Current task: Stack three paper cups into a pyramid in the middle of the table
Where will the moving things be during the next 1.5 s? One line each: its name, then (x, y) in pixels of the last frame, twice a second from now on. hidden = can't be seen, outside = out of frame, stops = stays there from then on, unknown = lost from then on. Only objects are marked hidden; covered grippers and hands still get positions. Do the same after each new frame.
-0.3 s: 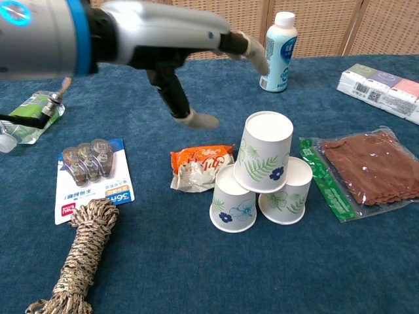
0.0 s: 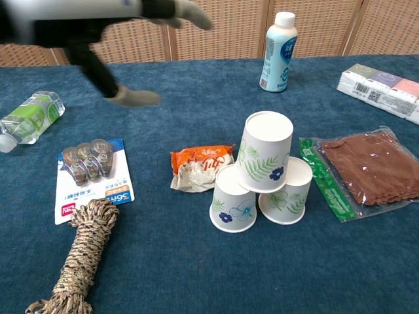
robot's left hand: (176, 49) outside outside outside

